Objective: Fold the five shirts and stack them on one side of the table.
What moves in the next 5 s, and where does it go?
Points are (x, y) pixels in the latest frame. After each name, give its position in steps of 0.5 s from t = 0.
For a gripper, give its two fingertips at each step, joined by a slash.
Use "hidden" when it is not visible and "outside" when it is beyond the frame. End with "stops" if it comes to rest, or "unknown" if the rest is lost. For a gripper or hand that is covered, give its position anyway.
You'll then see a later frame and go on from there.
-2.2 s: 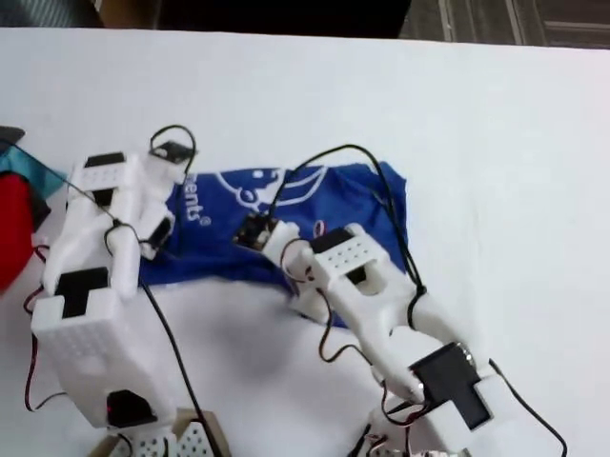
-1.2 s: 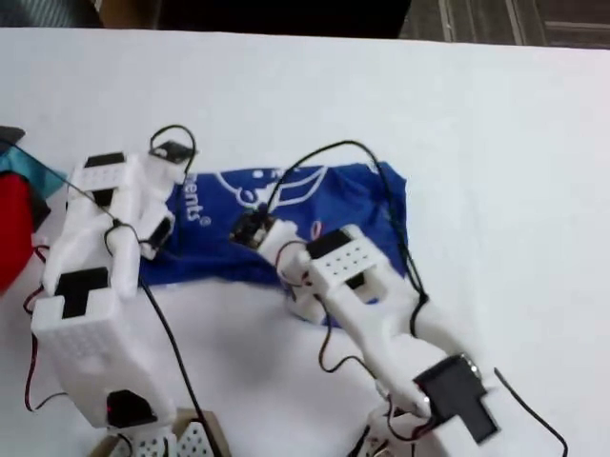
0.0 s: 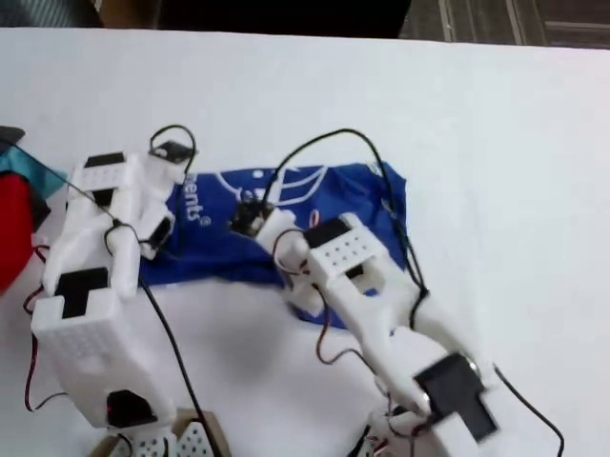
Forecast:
right gripper: (309, 295)/(326, 282) (309, 294)/(324, 283) (310, 293)/(322, 284) (313, 288)/(324, 280) (314, 293)/(323, 286) (304, 311)/(313, 304) (306, 317)/(316, 308) (306, 318)/(334, 301) (313, 324)/(340, 303) (316, 324)/(334, 307) (316, 306)/(325, 299)

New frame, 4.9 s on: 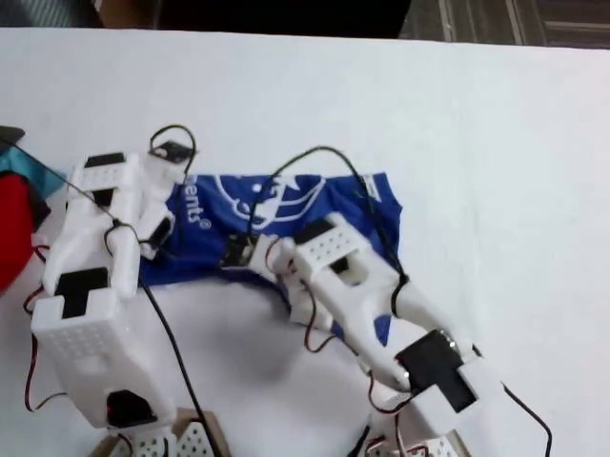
blue shirt with white print: (264, 242) (259, 230) (257, 226) (257, 226) (257, 226) (257, 226) (257, 226) (257, 226) (254, 223) stops
left gripper: (135, 238)/(129, 234) (135, 238)/(129, 234) (135, 238)/(129, 234) (135, 238)/(129, 234) (135, 238)/(129, 234) (135, 238)/(129, 234) (135, 225)/(128, 221) (140, 221)/(132, 217) (134, 221)/(126, 216) (123, 196)/(112, 191) (122, 218)/(99, 195)
right gripper: (316, 318)/(325, 310) (316, 260)/(324, 253) (313, 231)/(321, 226) (313, 201)/(332, 190) (340, 207)/(358, 194) (364, 207)/(379, 195) (367, 189)/(381, 180) (367, 192)/(380, 183) (382, 194)/(392, 186) (394, 167)/(405, 159) (406, 155)/(418, 147)

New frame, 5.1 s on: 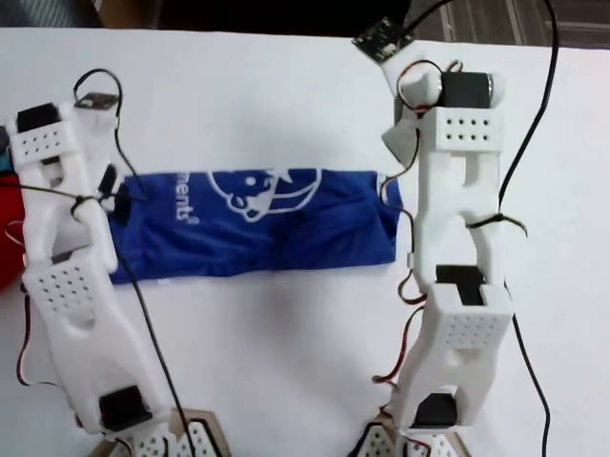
blue shirt with white print: (253, 223) (253, 223) (257, 221) (261, 219) (265, 217) (286, 216) (304, 214) (306, 213) stops
left gripper: (123, 225)/(96, 197) (126, 240)/(100, 209) (150, 224)/(130, 202) (174, 208)/(160, 194) (198, 192)/(191, 187) (261, 195)/(253, 189) (310, 196)/(302, 190) (307, 189)/(298, 182) (304, 181)/(293, 174) (295, 191)/(285, 184) (276, 189)/(266, 182)
right gripper: (409, 153)/(420, 146) (409, 153)/(420, 146) (429, 191)/(440, 184) (448, 228)/(460, 222) (468, 266)/(479, 261) (491, 282)/(503, 278) (508, 294)/(520, 291) (497, 286)/(509, 282) (485, 278)/(498, 274) (428, 243)/(445, 233) (403, 220)/(423, 207)

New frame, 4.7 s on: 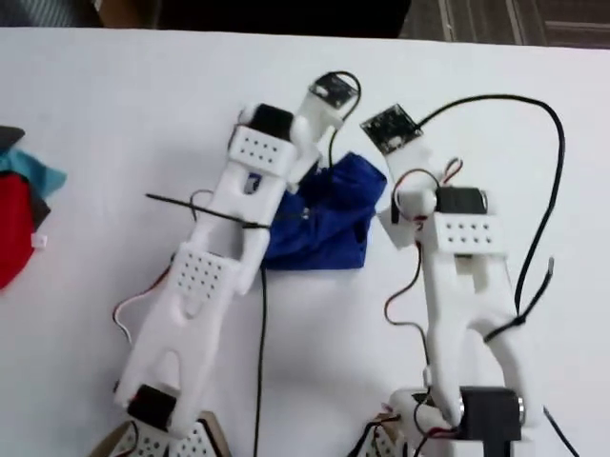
left gripper: (291, 197)/(281, 189) (266, 184)/(256, 177) (241, 171)/(231, 165) (174, 161)/(163, 157) (151, 164)/(139, 160) stops
right gripper: (400, 227)/(419, 213) (405, 216)/(425, 203) (410, 205)/(431, 193) (340, 188)/(364, 174) (298, 187)/(321, 172) (311, 195)/(329, 182) (323, 200)/(337, 190) (335, 205)/(344, 197) (322, 205)/(335, 194) (340, 225)/(352, 216) (349, 221)/(362, 211)

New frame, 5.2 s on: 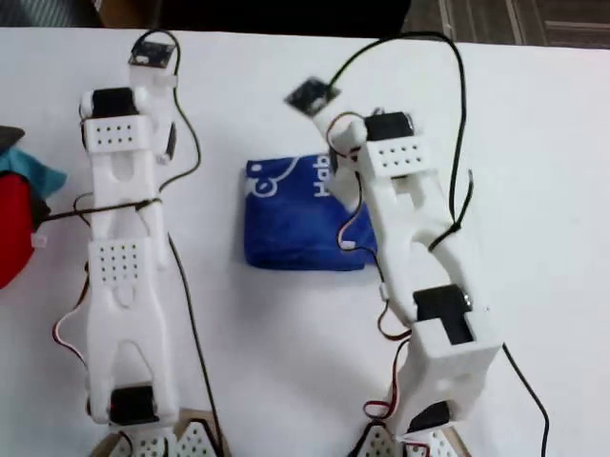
blue shirt with white print: (319, 213) (319, 213) (319, 213) (319, 213) (319, 213) (312, 213) (306, 212) stops
left gripper: (152, 170)/(141, 167) (187, 176)/(175, 171) (187, 176)/(175, 171) (203, 178)/(193, 172) (254, 203)/(246, 197) (244, 212)/(236, 207) (236, 220)/(228, 214) (201, 187)/(193, 181) (150, 178)/(141, 173) (139, 178)/(131, 173) (137, 182)/(128, 177)
right gripper: (350, 196)/(365, 186) (352, 175)/(365, 167) (350, 161)/(363, 152) (387, 154)/(400, 146) (454, 187)/(467, 182) (453, 187)/(466, 182) (443, 185)/(456, 179) (387, 177)/(401, 169) (366, 190)/(380, 182) (362, 187)/(378, 178) (354, 203)/(380, 186)

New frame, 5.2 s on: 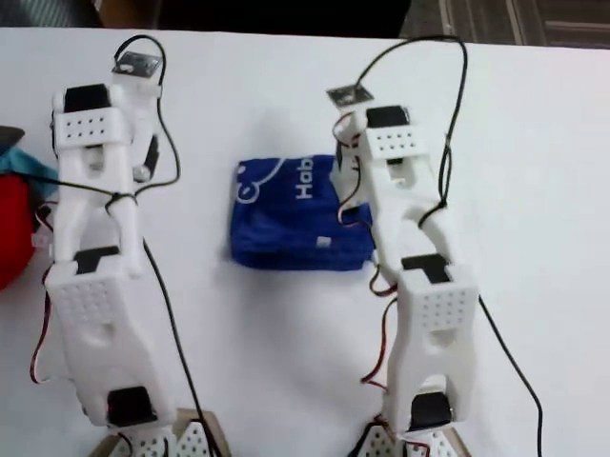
blue shirt with white print: (307, 213) (307, 215) (306, 215) (309, 215) (345, 206) (390, 204) (436, 202) (472, 199) (475, 196) stops
left gripper: (135, 184)/(127, 179) (135, 184)/(127, 179) (135, 184)/(127, 179) (117, 169)/(109, 164) (113, 159)/(105, 154) stops
right gripper: (351, 212)/(381, 191) (341, 231)/(375, 208) (336, 237)/(352, 226) (343, 235)/(353, 228) (386, 222)/(396, 216) (427, 220)/(437, 215) (468, 218)/(478, 214) (501, 216)/(512, 213) (498, 215)/(516, 209) (478, 175)/(504, 168) (449, 212)/(478, 202)

